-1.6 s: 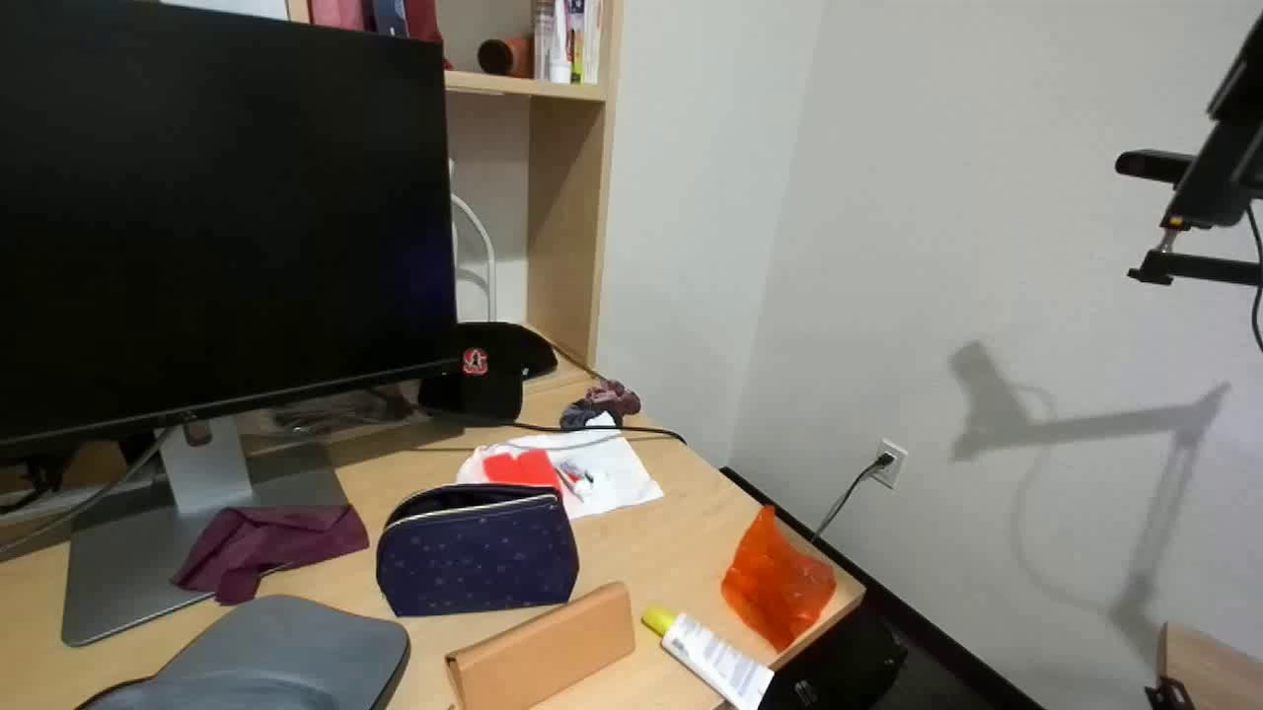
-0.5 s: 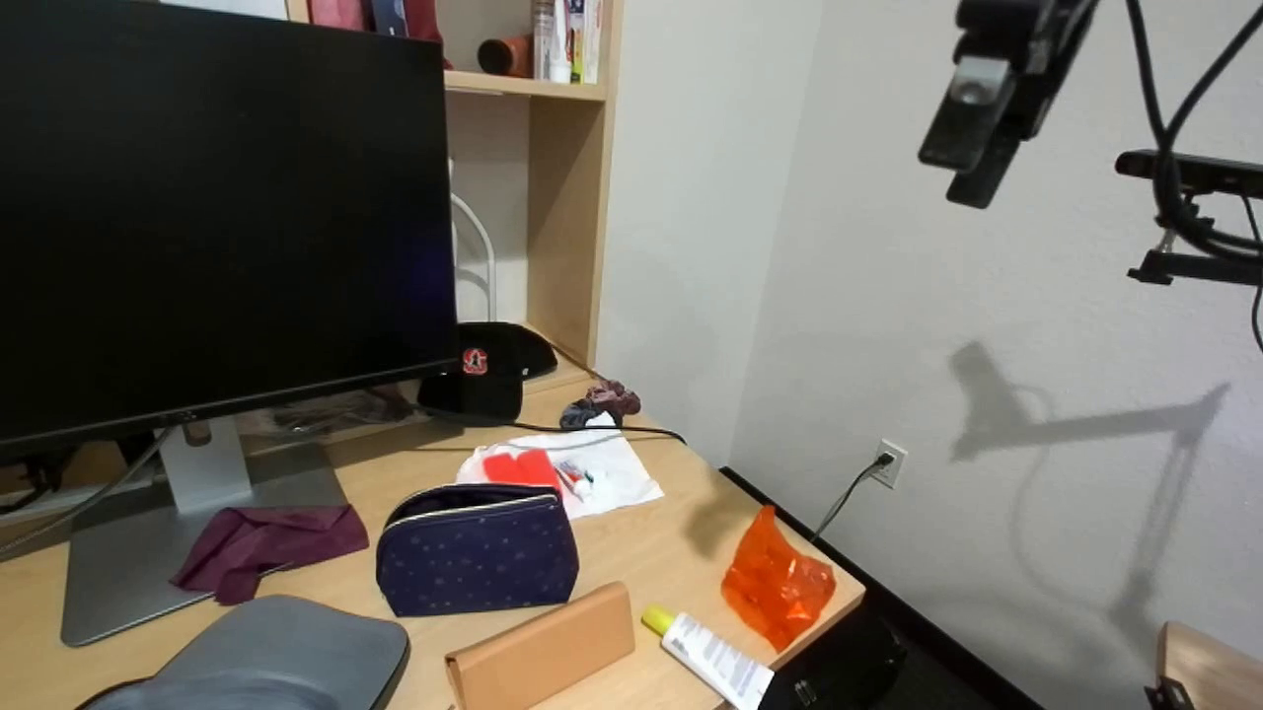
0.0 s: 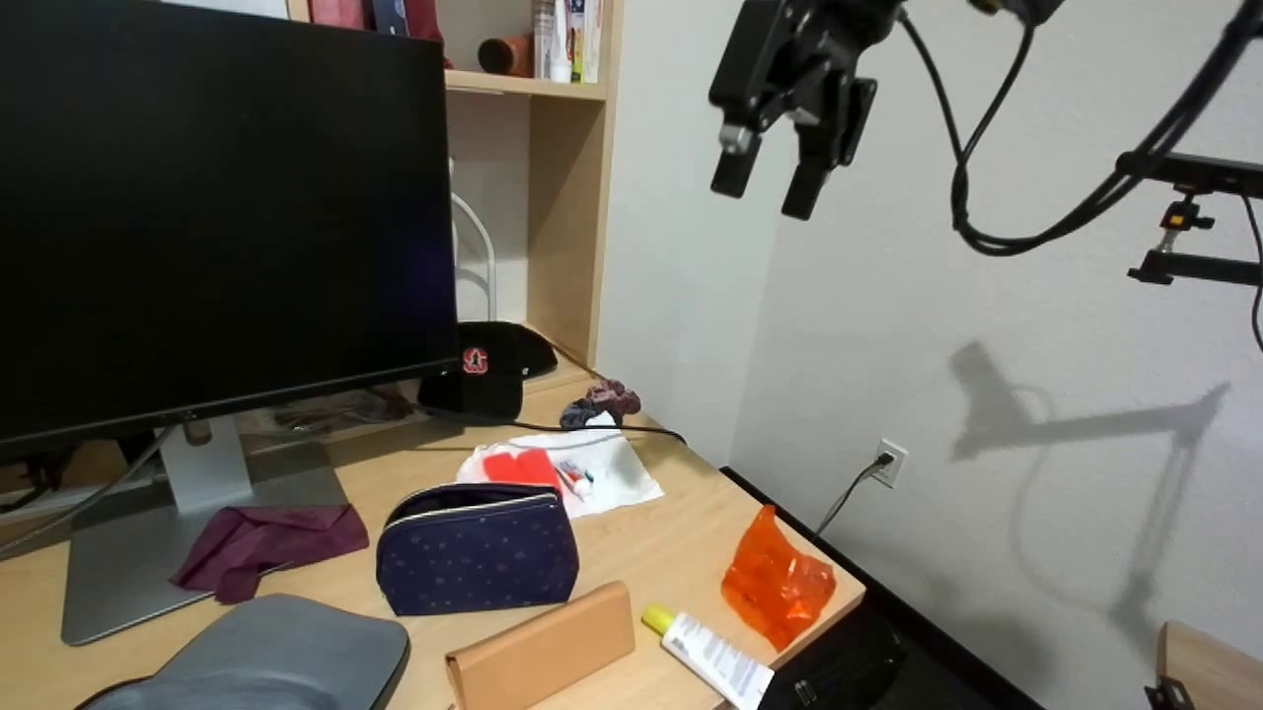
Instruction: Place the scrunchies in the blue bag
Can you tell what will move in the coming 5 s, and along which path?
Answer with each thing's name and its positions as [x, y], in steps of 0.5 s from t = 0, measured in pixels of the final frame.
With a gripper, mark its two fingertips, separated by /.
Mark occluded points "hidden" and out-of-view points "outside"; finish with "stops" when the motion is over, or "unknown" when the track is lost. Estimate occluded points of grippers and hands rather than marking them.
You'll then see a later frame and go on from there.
gripper: [797, 216]/[733, 196] [758, 251]/[688, 236] [743, 257]/[673, 242] [692, 310]/[621, 297] [657, 346]/[590, 331] [653, 344]/[586, 330] [651, 368]/[587, 362] [645, 378]/[583, 377] [616, 351]/[560, 346] [632, 364]/[580, 363] [641, 380]/[590, 379]

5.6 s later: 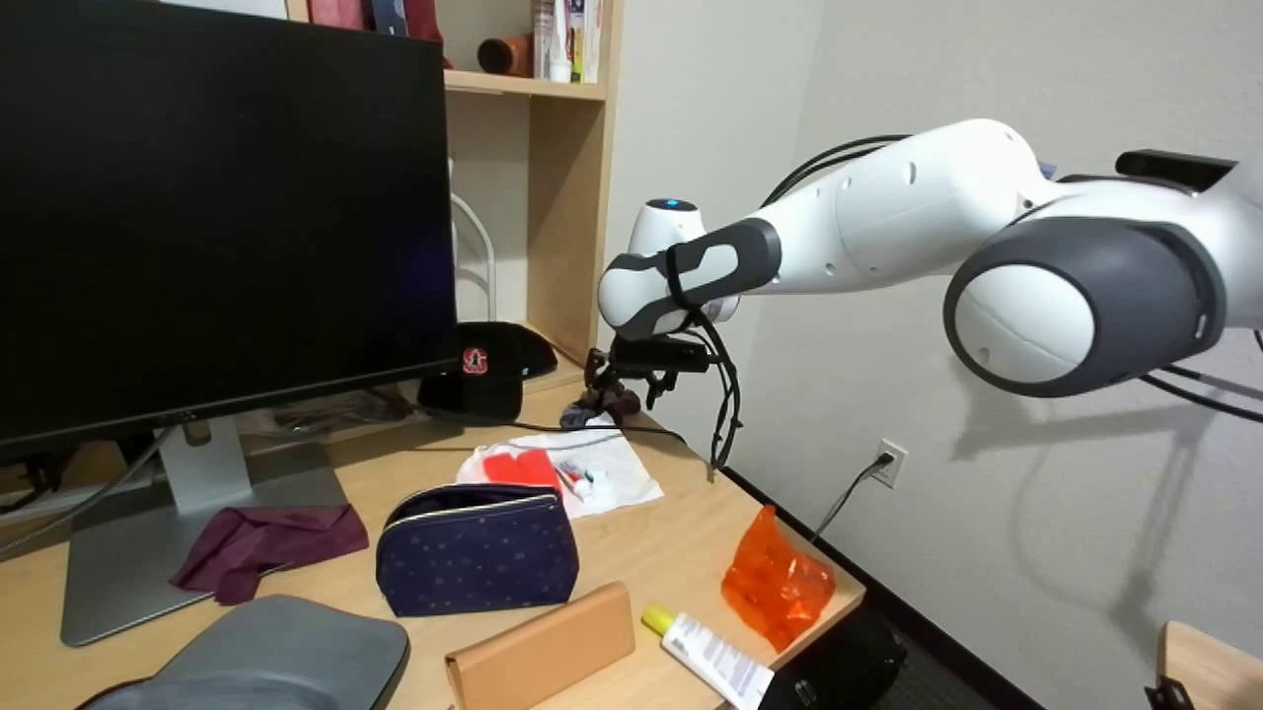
pink scrunchie: [614, 398] [612, 398] [610, 397] [598, 367] [593, 346] [610, 347] [628, 359] [633, 363] [606, 370] [573, 379] [539, 389]
dark gray scrunchie: [588, 416] [589, 415] [590, 414] [590, 391] [593, 372] [613, 375] [638, 390] [648, 394] [630, 404] [605, 416] [580, 428]
gripper: [649, 406]/[601, 405] [631, 414]/[608, 413] [617, 412]/[614, 412] [604, 371]/[599, 370] [595, 342]/[589, 341] [618, 348]/[612, 347] [643, 360]/[637, 361] [652, 363]/[646, 364] [636, 371]/[630, 373] [610, 380]/[604, 384] [576, 385]/[570, 389]

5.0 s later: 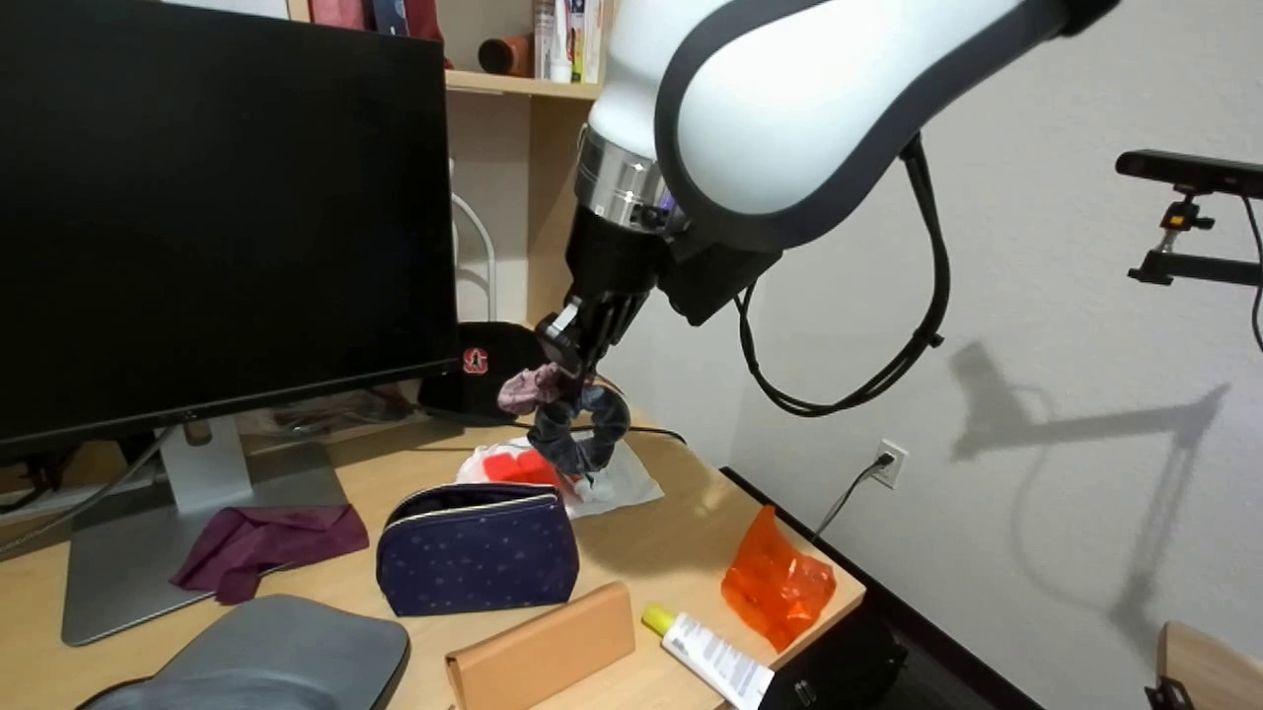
pink scrunchie: [539, 389] [491, 398] [446, 412] [421, 433] [402, 418] [415, 448] [430, 460] [433, 463] [441, 472] [459, 490] [457, 500]
dark gray scrunchie: [580, 428] [537, 436] [497, 448] [474, 464] [451, 449] [458, 474] [464, 479] [465, 483] [468, 492] [475, 508] [477, 511]
gripper: [576, 385]/[570, 389] [528, 385]/[522, 390] [494, 405]/[489, 411] [469, 434]/[464, 440] [446, 407]/[440, 413] [458, 440]/[453, 446] [474, 431]/[466, 443] [471, 425]/[467, 430] [486, 458]/[481, 464] [521, 514]/[517, 521] [525, 519]/[522, 526]

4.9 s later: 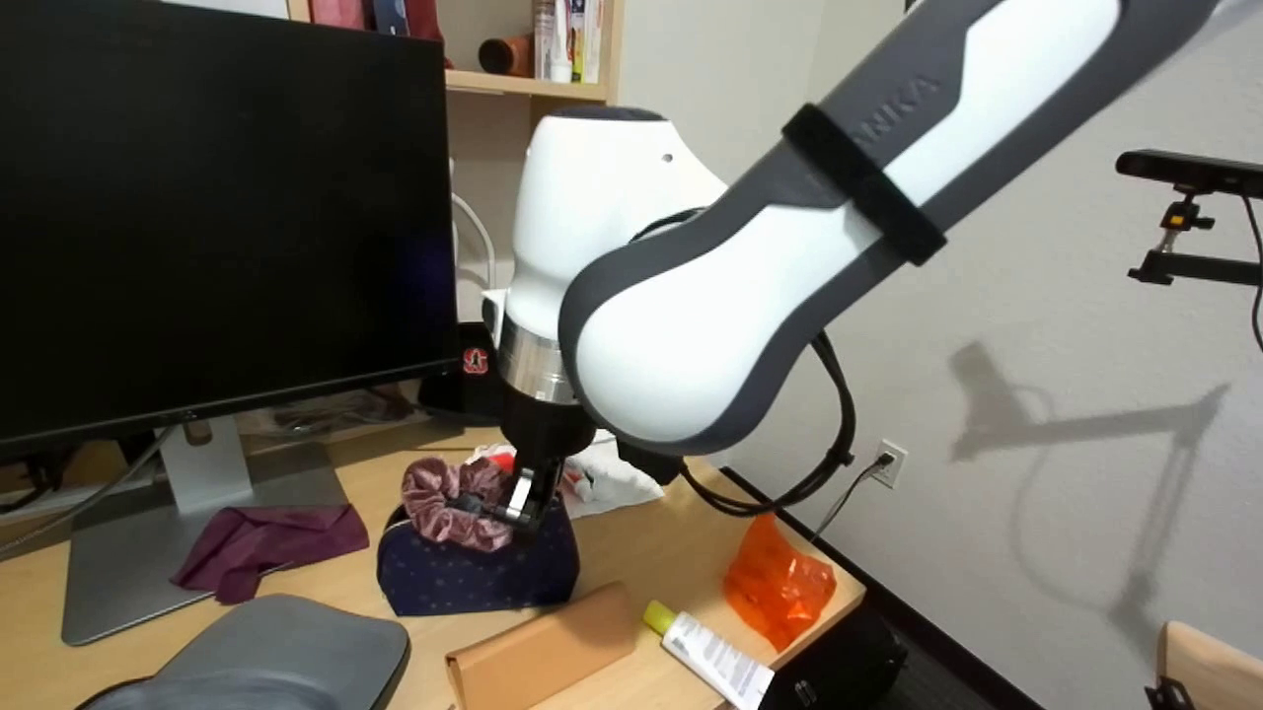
pink scrunchie: [458, 503] [456, 491] [463, 493] [450, 493] [439, 488] [440, 490] [444, 488] [467, 460] [465, 482] [461, 504] [466, 516]
dark gray scrunchie: [476, 513] [480, 505] [483, 509] [474, 511] [467, 507] [466, 513] [469, 514] [487, 500] [486, 525] [494, 541] [502, 551]
blue zipper bag: [478, 550] [478, 550] [478, 550] [474, 549] [474, 547] [474, 546] [475, 544] [485, 534] [484, 545] [492, 561] [504, 570]
gripper: [529, 533]/[525, 540] [514, 481]/[510, 487] [544, 498]/[540, 504] [526, 494]/[522, 500] [503, 468]/[499, 474] [507, 482]/[503, 487] [511, 489]/[507, 494] [536, 481]/[531, 486] [523, 513]/[519, 518] [525, 530]/[521, 537] [577, 547]/[573, 553]

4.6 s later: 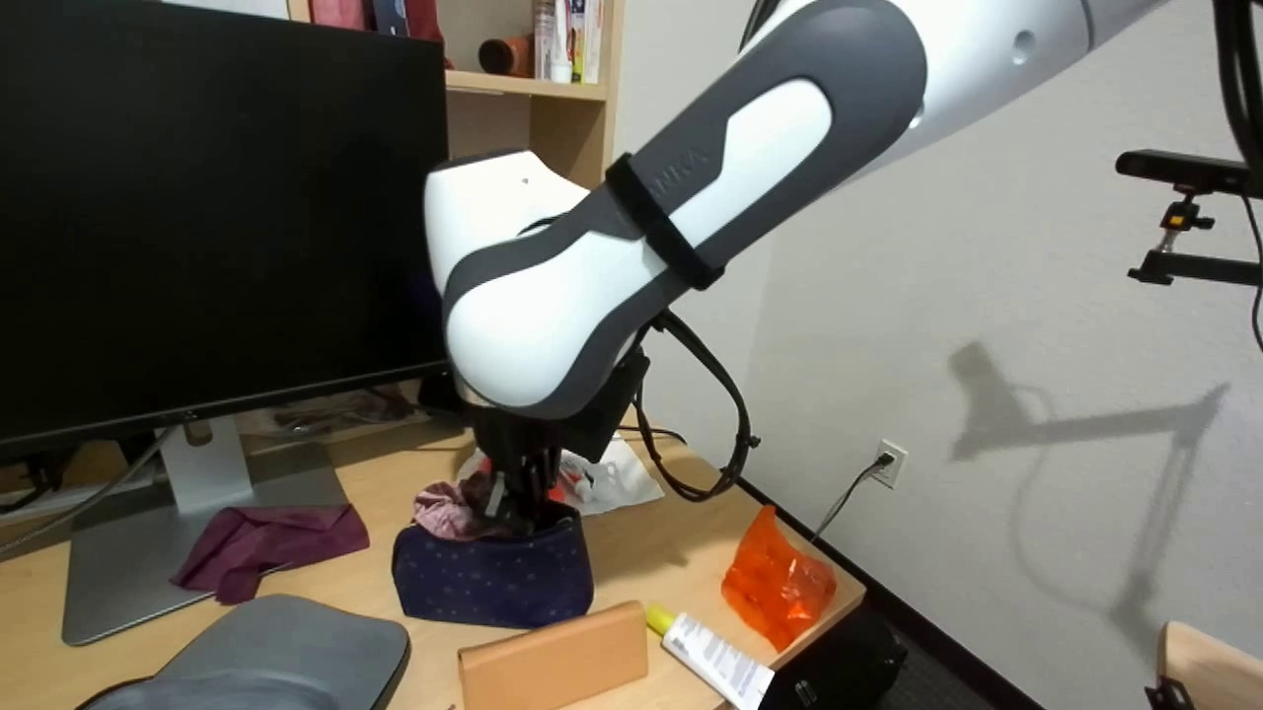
pink scrunchie: [460, 509] [468, 518] [476, 527] [457, 537] [448, 536] [445, 523] [439, 524] [433, 524] [452, 514] [470, 504] [490, 494]
blue zipper bag: [493, 564] [507, 571] [521, 578] [521, 578] [521, 576] [521, 564] stops
gripper: [538, 536]/[534, 542] [577, 547]/[573, 553] [556, 547]/[552, 554] [533, 564]/[529, 571] [526, 560]/[522, 567] [521, 525]/[510, 541] [521, 498]/[490, 540] [502, 514]/[495, 523] [503, 481]/[497, 487] [519, 465]/[514, 470] [544, 464]/[540, 469]

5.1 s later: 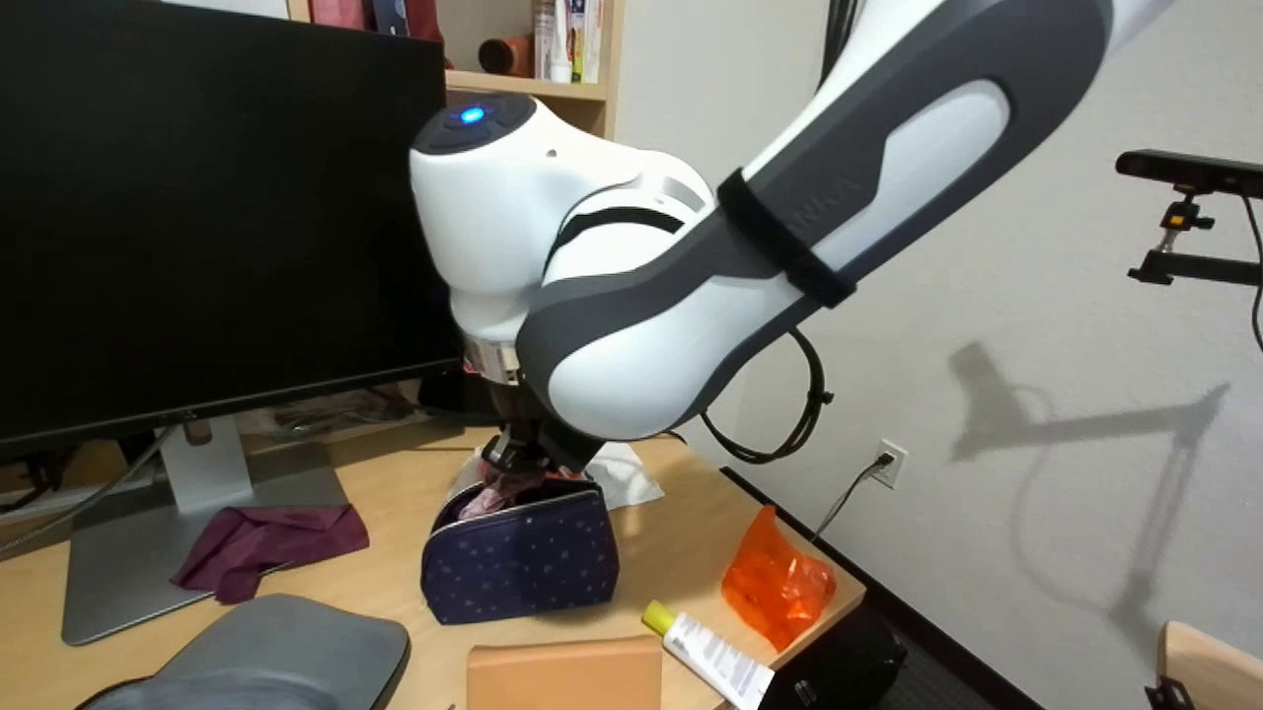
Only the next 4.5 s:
pink scrunchie: [499, 493] [514, 508] [501, 529] [496, 522] [491, 514] stops
gripper: [556, 459]/[552, 464] [578, 475]/[573, 481] [560, 497]/[555, 503] [571, 476]/[551, 507] [571, 427]/[524, 489] [572, 402]/[517, 467] [527, 428]/[466, 492] [586, 367]/[525, 422] [663, 298]/[598, 340] [699, 311]/[634, 336]

